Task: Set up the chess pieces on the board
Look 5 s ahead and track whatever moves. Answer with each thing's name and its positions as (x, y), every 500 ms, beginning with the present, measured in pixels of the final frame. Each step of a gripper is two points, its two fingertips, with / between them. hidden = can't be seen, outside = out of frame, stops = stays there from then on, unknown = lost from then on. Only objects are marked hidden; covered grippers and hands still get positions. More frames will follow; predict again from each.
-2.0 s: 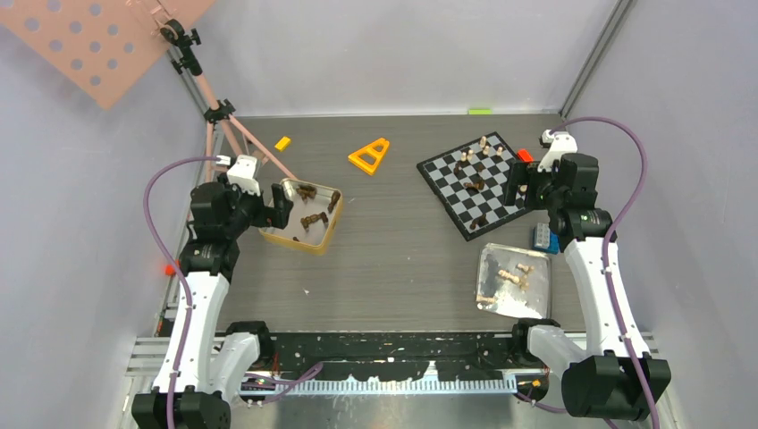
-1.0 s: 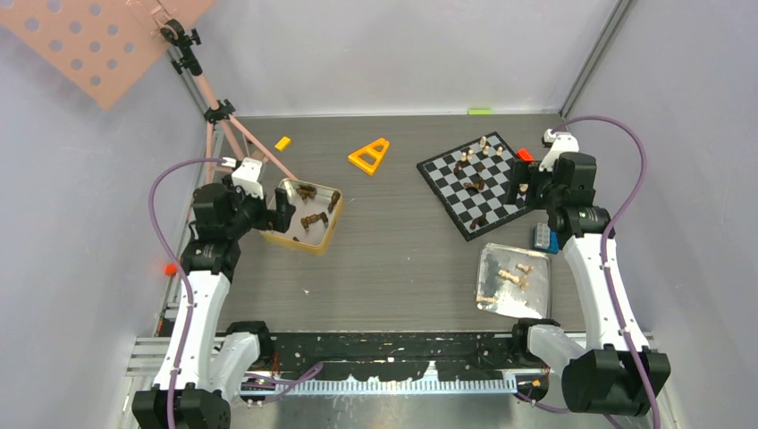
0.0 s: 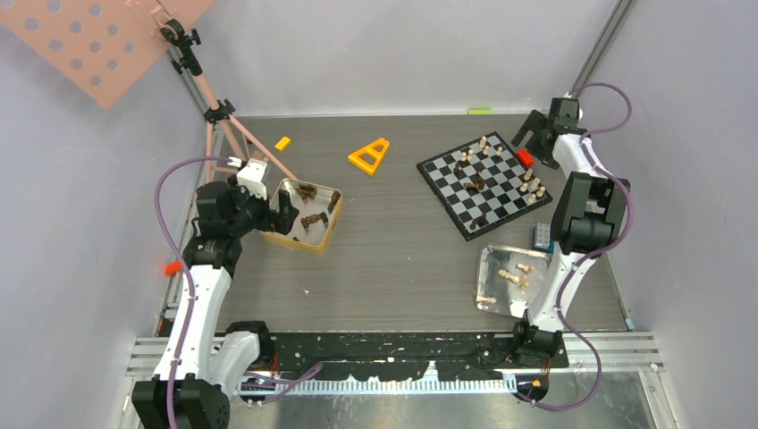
black and white chessboard: (484, 185) (484, 185) (484, 185) (474, 188) (437, 196) (436, 197) (434, 198) (428, 203) (415, 225) (410, 241) (410, 242)
tall light chess piece: (483, 141) (483, 141) (483, 141) (476, 146) (448, 155) (447, 155) (446, 157) (443, 163) (433, 183) (431, 199) (431, 200)
light chess pawn: (500, 148) (500, 148) (500, 148) (492, 154) (462, 164) (461, 165) (460, 167) (456, 177) (446, 199) (442, 213) (442, 214)
light chess pawn: (487, 149) (487, 149) (487, 149) (479, 154) (448, 162) (447, 162) (446, 164) (442, 171) (432, 193) (429, 209) (429, 210)
light chess rook: (470, 152) (470, 152) (470, 152) (461, 155) (430, 161) (429, 161) (428, 163) (424, 168) (413, 189) (410, 204) (410, 205)
light chess pawn: (464, 155) (464, 155) (464, 155) (455, 159) (424, 165) (423, 165) (422, 166) (417, 170) (406, 190) (403, 205) (403, 206)
dark chess pawn: (478, 167) (478, 167) (478, 167) (468, 171) (436, 178) (435, 178) (433, 179) (428, 185) (415, 206) (412, 220) (412, 222)
dark chess rook: (457, 169) (457, 169) (457, 169) (447, 171) (412, 176) (411, 177) (409, 178) (404, 181) (392, 201) (388, 215) (387, 216)
robot's left gripper: (265, 200)/(297, 210) (266, 202)/(298, 211) (267, 202)/(298, 212) (266, 202)/(298, 212) (282, 204)/(311, 214) (351, 191)/(375, 197) (376, 209)/(401, 206) (376, 221)/(402, 221) (361, 243)/(387, 247) (354, 257)/(378, 264) (354, 244)/(378, 254)
robot's right gripper: (517, 145)/(543, 161) (519, 145)/(540, 164) (514, 147)/(534, 167) (500, 156)/(519, 175) (463, 174)/(485, 189) (464, 164)/(487, 177) (460, 179)/(482, 191) (453, 191)/(475, 202) (441, 216)/(462, 225) (441, 234)/(464, 237) (448, 228)/(473, 228)

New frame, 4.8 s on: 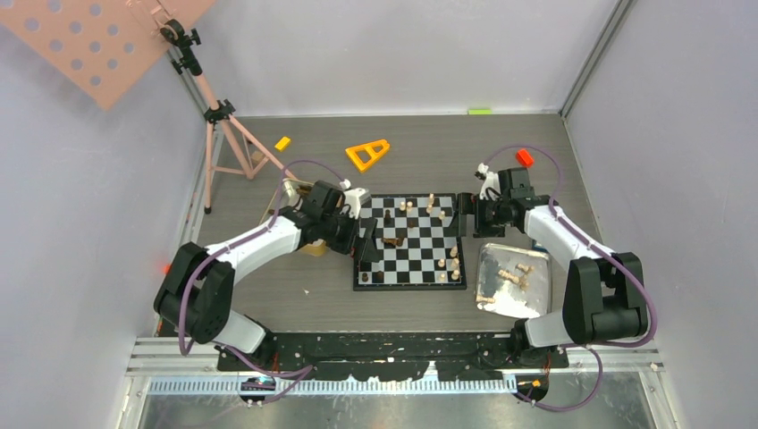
robot's left gripper: (355, 249)/(379, 258) (347, 207)/(372, 226) (329, 206)/(354, 229) stops
robot's right gripper: (447, 234)/(472, 235) (432, 208)/(455, 200) (434, 210)/(448, 202) (440, 219)/(448, 214) (438, 216)/(441, 214) (437, 215)/(438, 214) (430, 212)/(443, 204) (426, 194)/(436, 188) (429, 197)/(434, 195) (436, 195)/(440, 193) (444, 195)/(448, 193)

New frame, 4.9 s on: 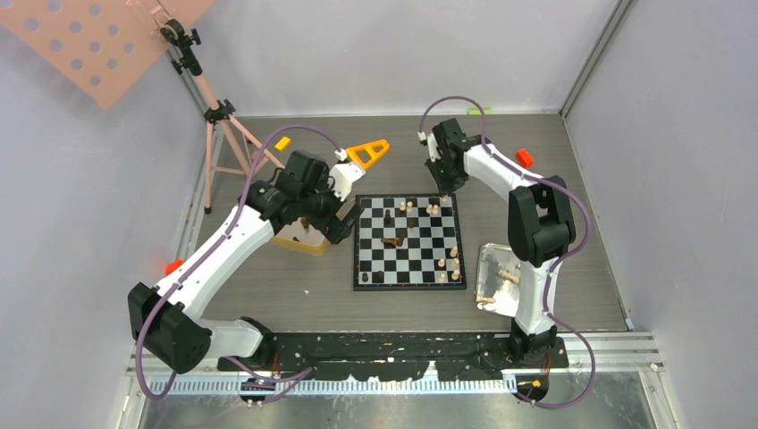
robot's right gripper: (444, 194)/(448, 192) (447, 198)/(450, 196) (449, 200)/(452, 198) (449, 205)/(452, 203) (448, 209)/(451, 207) (439, 197)/(451, 192) (428, 203)/(439, 196) (424, 210)/(431, 203) (424, 209)/(429, 204) (426, 209)/(428, 208) (427, 215)/(429, 214)

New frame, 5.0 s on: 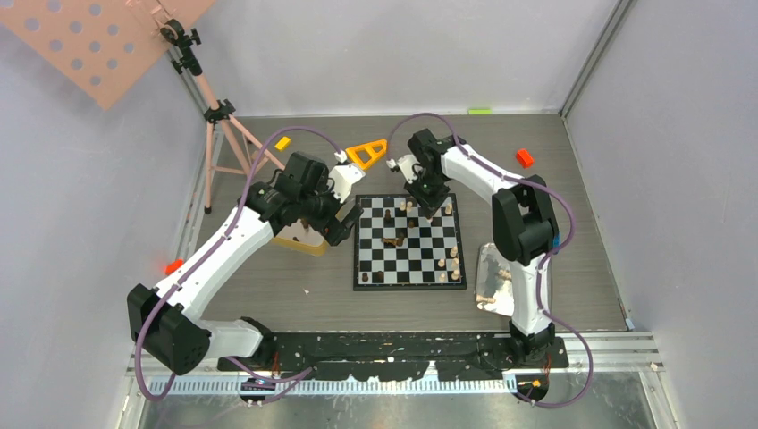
light chess rook: (410, 205) (410, 205) (410, 205) (410, 205) (410, 205) (410, 205) (410, 205) (427, 200) (439, 199) (446, 200) (448, 200)
robot's right gripper: (428, 217)/(430, 215) (433, 219)/(435, 218) (436, 218)/(437, 216) (430, 221)/(440, 211) (412, 200)/(425, 189) (407, 212)/(415, 205) (409, 207)/(412, 205) (424, 200)/(427, 197) (444, 198)/(447, 196) stops

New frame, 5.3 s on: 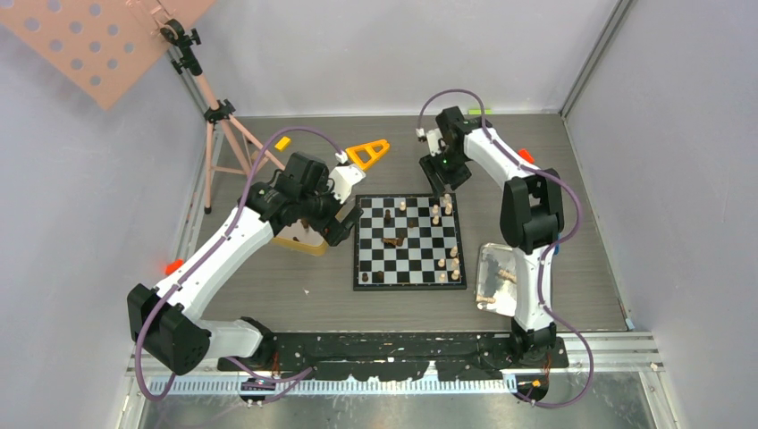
light chess pawn: (403, 206) (403, 206) (403, 206) (407, 203) (431, 198) stops
dark chess pawn: (412, 222) (412, 222) (412, 222) (412, 222) (412, 222) (412, 222) (412, 222) (412, 222) (412, 222) (411, 220) (399, 208)
robot's right gripper: (435, 197)/(451, 189) (401, 200)/(414, 189) (399, 208)/(406, 203) (406, 203)/(409, 201) (427, 197)/(430, 195) (432, 202)/(435, 200) (434, 201)/(437, 199) (424, 198)/(436, 189) (407, 218)/(417, 210) (409, 224)/(414, 221) (402, 212)/(403, 211)

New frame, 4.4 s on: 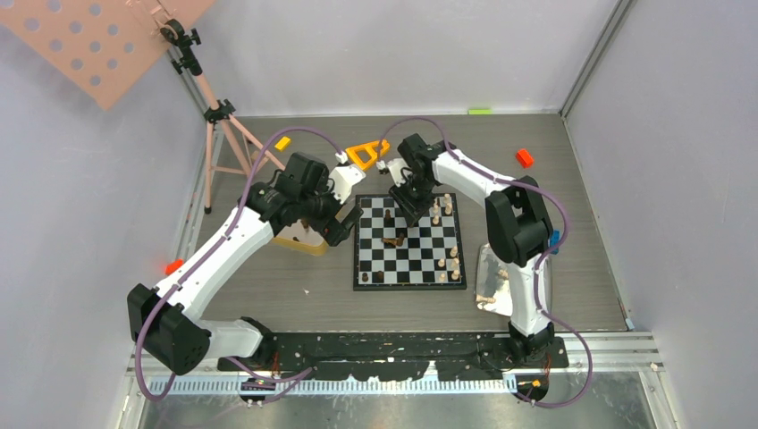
dark chess pawn: (412, 222) (400, 210) (389, 199) (381, 202) stops
dark chess rook: (387, 216) (387, 216) (387, 216) (387, 216) (387, 216) (387, 216) (386, 215) (377, 208) (368, 202) stops
robot's right gripper: (409, 225)/(415, 220) (404, 215)/(405, 214) (385, 200)/(387, 199) (376, 201)/(378, 200) (375, 205)/(379, 201) (375, 211)/(388, 199) (383, 215)/(391, 208) (383, 212)/(386, 210) (366, 200)/(369, 197) stops

